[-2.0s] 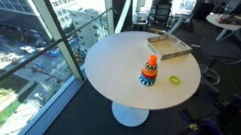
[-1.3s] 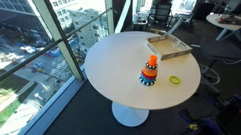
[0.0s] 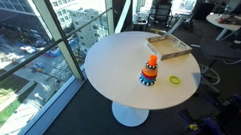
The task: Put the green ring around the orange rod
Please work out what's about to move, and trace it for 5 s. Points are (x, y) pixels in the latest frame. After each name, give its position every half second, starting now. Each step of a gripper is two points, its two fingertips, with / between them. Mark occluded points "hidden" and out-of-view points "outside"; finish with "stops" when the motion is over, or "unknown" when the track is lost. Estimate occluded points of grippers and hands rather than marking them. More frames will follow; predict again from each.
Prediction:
gripper: (239, 40)/(234, 48) (215, 49)/(208, 56) (204, 57)/(197, 64) (204, 58)/(196, 65) (197, 66)/(188, 73) (187, 70)/(178, 76) (182, 72)/(173, 78) (180, 74)/(171, 80) (179, 75)/(170, 80) stops

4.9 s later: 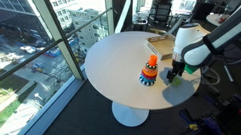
green ring: (174, 80) (175, 79) (175, 77) (174, 74) (173, 69) (171, 63) (169, 58) (166, 55) (161, 54) (156, 56) (154, 58)
gripper: (180, 76)/(171, 82) (178, 77)/(171, 81) (178, 76)/(171, 80) (178, 71)/(172, 75) (179, 63)/(173, 68) (176, 58)/(170, 64) (172, 54)/(165, 61) (169, 50)/(162, 56) (164, 50)/(156, 55) (159, 53)/(151, 58) (157, 55)/(150, 60)

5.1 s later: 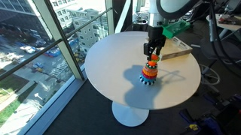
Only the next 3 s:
green ring: (154, 58) (152, 63) stops
gripper: (158, 55)/(150, 60) (160, 55)/(150, 62) (165, 54)/(154, 61) (177, 51)/(166, 58) (196, 48)/(184, 55) (215, 41)/(202, 47) (221, 40)/(207, 47)

